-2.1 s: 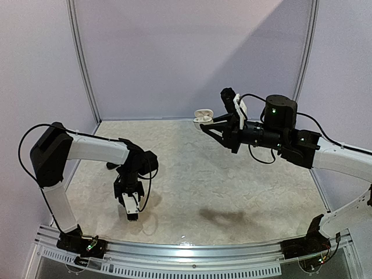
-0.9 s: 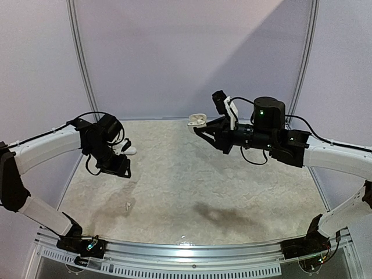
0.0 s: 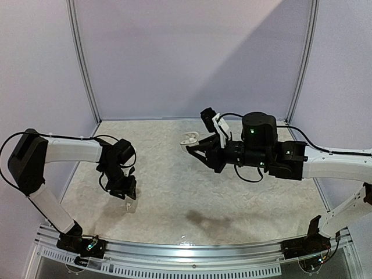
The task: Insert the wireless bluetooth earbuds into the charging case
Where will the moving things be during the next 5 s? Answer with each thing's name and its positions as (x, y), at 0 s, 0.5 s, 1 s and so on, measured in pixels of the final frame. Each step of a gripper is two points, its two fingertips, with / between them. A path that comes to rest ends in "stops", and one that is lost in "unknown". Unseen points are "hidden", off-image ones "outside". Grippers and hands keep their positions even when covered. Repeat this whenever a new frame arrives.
white charging case: (189, 142) (193, 145) (195, 146) (196, 146) (196, 144) (188, 132) (174, 111) (171, 101) (168, 91) stops
white earbud: (128, 206) (128, 206) (127, 206) (126, 206) (127, 195) (128, 144) (131, 87) (145, 86) (158, 85) (163, 88) (164, 89)
robot's left gripper: (125, 198)/(136, 199) (125, 203)/(134, 204) (125, 204)/(132, 204) (126, 204)/(130, 205) (126, 203)/(130, 204) (131, 142)/(134, 143) (127, 75)/(130, 76) (140, 73)/(142, 76) (156, 78)/(159, 81) (161, 82)/(164, 85) (160, 81)/(163, 85)
robot's right gripper: (190, 149)/(194, 145) (193, 153)/(197, 149) (196, 152)/(200, 148) (197, 154)/(201, 150) (197, 155)/(201, 150) (193, 145)/(197, 140) (168, 114)/(172, 108) (164, 102)/(169, 97) stops

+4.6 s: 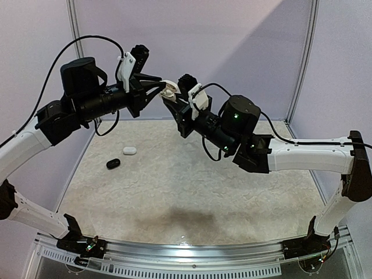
white charging case: (169, 91) (169, 91) (168, 92) (168, 92) (168, 93) (168, 93) (166, 96) (159, 102) (145, 114) (143, 118) (173, 116)
white earbud: (164, 88) (163, 89) (163, 91) (163, 92) hidden hidden hidden (154, 102) hidden hidden hidden
robot's left gripper: (161, 81)/(164, 84) (160, 81)/(163, 85) (160, 83)/(163, 87) (160, 84)/(163, 88) (160, 87)/(164, 92) (158, 86)/(165, 93) (156, 81)/(163, 89) (130, 77)/(138, 83) (150, 93)/(154, 100) (150, 98)/(152, 106) (126, 102)/(137, 109)
robot's right gripper: (165, 100)/(171, 95) (165, 101)/(171, 96) (165, 102)/(170, 97) (165, 102)/(170, 97) (164, 104)/(169, 99) (164, 104)/(169, 99) (165, 100)/(171, 96) (160, 117)/(164, 111) (144, 123)/(146, 116) (144, 127)/(147, 120) (174, 114)/(178, 112)

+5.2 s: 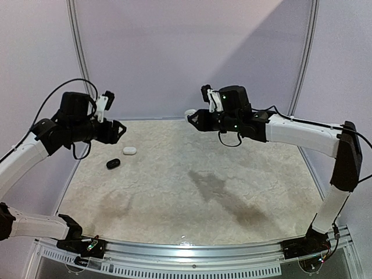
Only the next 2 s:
white charging case: (191, 116) (232, 157) (234, 158) stops
robot's left gripper: (111, 125)/(126, 129) (97, 155)/(115, 157) (97, 156)/(116, 157) (92, 155)/(111, 157) (85, 160)/(107, 163)
robot's right gripper: (189, 119)/(193, 119) (226, 152)/(230, 154) (231, 151)/(244, 161) (257, 132)/(278, 137) (290, 151)/(310, 161)

